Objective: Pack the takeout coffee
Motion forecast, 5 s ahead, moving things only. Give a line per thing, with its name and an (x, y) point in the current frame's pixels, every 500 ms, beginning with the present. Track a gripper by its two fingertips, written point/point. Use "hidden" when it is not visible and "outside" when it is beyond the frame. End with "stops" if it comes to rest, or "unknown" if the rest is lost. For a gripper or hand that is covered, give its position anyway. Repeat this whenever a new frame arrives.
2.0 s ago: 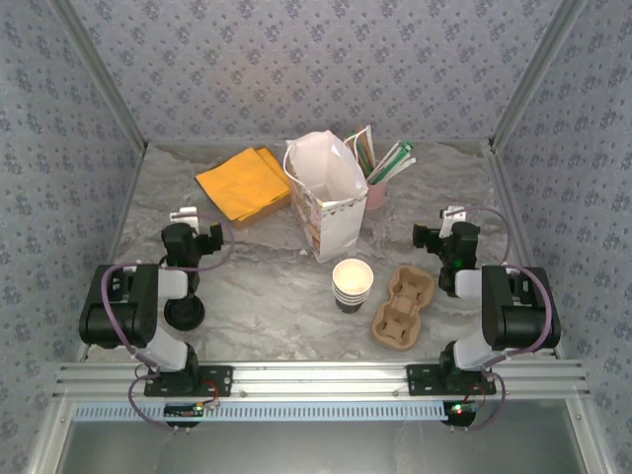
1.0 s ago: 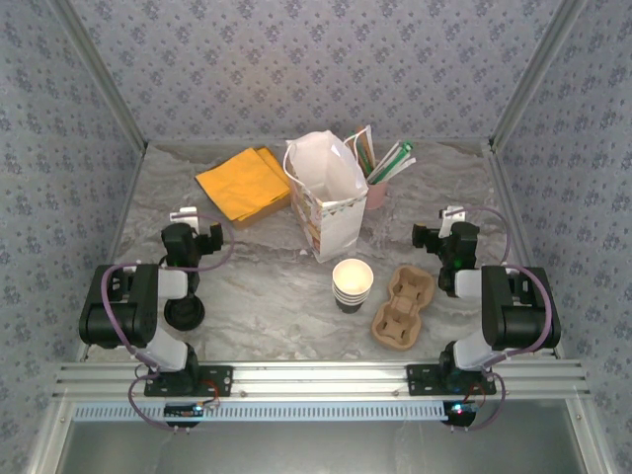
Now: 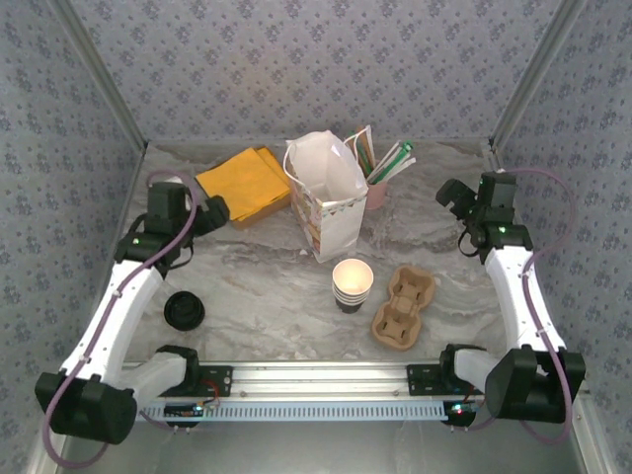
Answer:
black paper cup: (352, 281) (352, 281) (352, 281) (352, 281) (351, 281) (351, 281) (351, 276) (352, 262) (353, 248) (318, 262) (283, 275)
robot's left gripper: (184, 222)/(218, 207) (231, 236)/(267, 228) (249, 247)/(284, 242) (259, 251)/(294, 251) (262, 253)/(296, 253) (261, 253)/(296, 253) (262, 253)/(297, 254) (262, 254)/(298, 254) (258, 247)/(294, 246) (204, 244)/(243, 235) (178, 271)/(217, 259)
robot's right gripper: (448, 191)/(477, 214) (398, 205)/(428, 217) (368, 245)/(384, 248) (368, 265)/(378, 267) (370, 275)/(376, 276) (368, 276)/(372, 277) (370, 276)/(370, 276) (373, 271)/(373, 271) (374, 248)/(374, 248) (328, 246)/(328, 246) (284, 267)/(284, 267)

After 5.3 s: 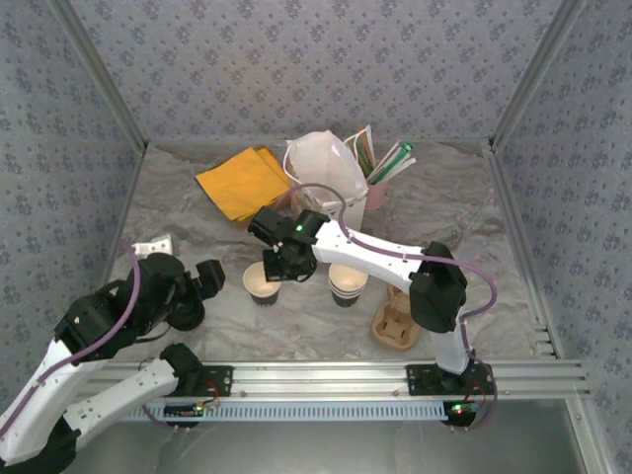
black plastic lid: (184, 311) (184, 311) (184, 311) (184, 311) (184, 311) (184, 311) (184, 311) (184, 311) (183, 311) (179, 312) (204, 263)
robot's left gripper: (178, 279)/(217, 268) (181, 281)/(219, 270) (181, 284)/(220, 270) (189, 307)/(211, 294) (191, 307)/(205, 297) (196, 306)/(204, 300) (197, 306)/(202, 303) (192, 309)/(204, 301) (195, 305)/(201, 302) (194, 303)/(195, 302) (210, 256)/(210, 256)
robot's right gripper: (280, 276)/(280, 276) (282, 280)/(287, 279) (269, 266)/(285, 264) (282, 251)/(309, 247) (299, 244)/(328, 241) (308, 242)/(336, 240) (312, 241)/(339, 240) (314, 240)/(341, 239) (317, 239)/(345, 239) (316, 238)/(344, 238) (309, 234)/(336, 233)

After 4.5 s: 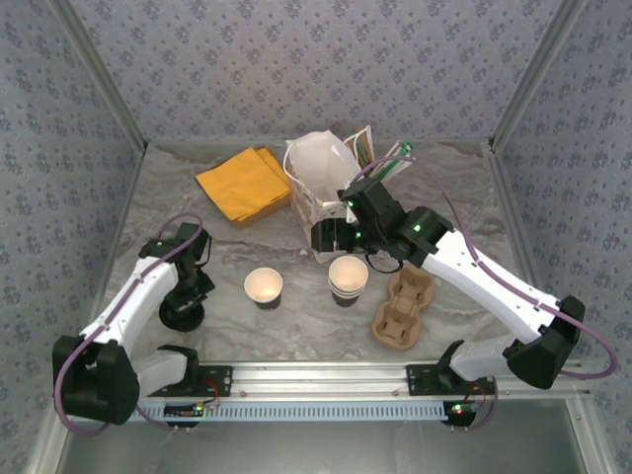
black plastic lid: (179, 312) (204, 263) (231, 214) (251, 174) (263, 152) (272, 140) (277, 136) (278, 137) (278, 138) (277, 156) (272, 184)
robot's left gripper: (194, 304)/(195, 303) (210, 257)/(210, 257) (240, 201)/(240, 201) (249, 164)/(249, 163) (267, 137)/(267, 137) (272, 129)/(272, 129) (276, 127)/(276, 126) (277, 127)/(277, 127) (277, 127)/(277, 127) (276, 138)/(271, 126) (215, 167)/(221, 143)
robot's right gripper: (316, 238)/(344, 238) (310, 234)/(337, 234) (286, 214)/(309, 213) (274, 173)/(290, 181) (276, 133)/(282, 149) (283, 116)/(281, 140) (286, 115)/(281, 139) (285, 121)/(280, 143) (286, 125)/(282, 143) (286, 132)/(284, 149) (269, 174)/(283, 181)

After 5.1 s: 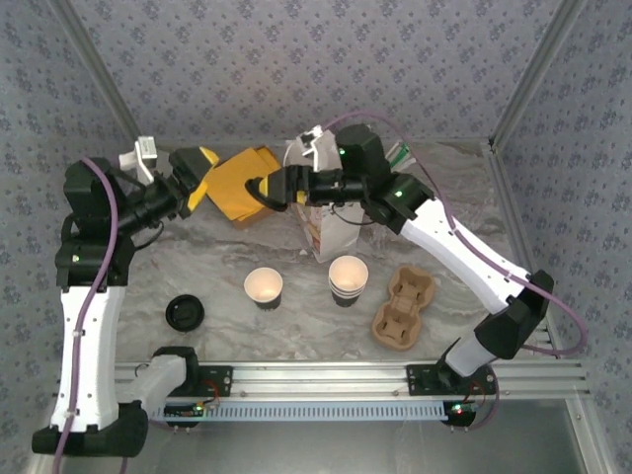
black plastic lid: (267, 195) (257, 259) (261, 285) (263, 285) stops
robot's left gripper: (207, 184)/(216, 158) (189, 240)/(211, 214) (184, 264)/(209, 237) stops
robot's right gripper: (262, 188)/(279, 191) (248, 261)/(270, 245) (251, 285)/(272, 265) (253, 288)/(275, 270) stops

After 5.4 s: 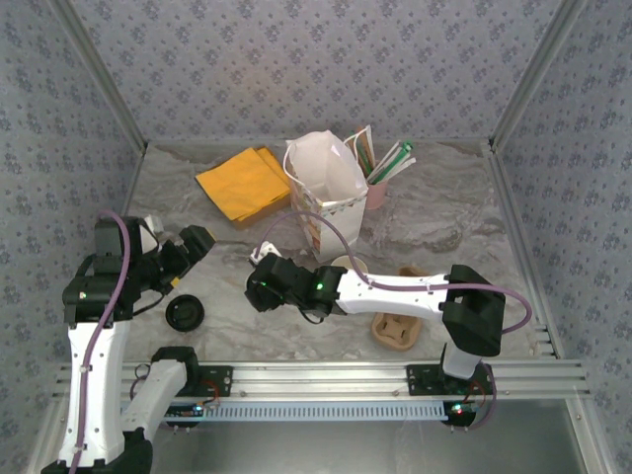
robot's left gripper: (186, 268)/(211, 241) (186, 267)/(211, 240) (188, 268)/(213, 241) (188, 269)/(213, 242) (189, 269)/(213, 242) (189, 270)/(214, 242) (189, 270)/(214, 242) (196, 277)/(221, 250) (224, 297)/(249, 281) (236, 297)/(255, 284) (236, 299)/(255, 287)
robot's right gripper: (254, 290)/(277, 273) (254, 290)/(277, 273) (252, 288)/(275, 271) (252, 290)/(275, 273) (251, 293)/(274, 275) (251, 293)/(275, 275) (250, 294)/(277, 274) (252, 275)/(281, 257) (269, 269)/(290, 262) (270, 276)/(288, 271) (268, 282)/(286, 276)

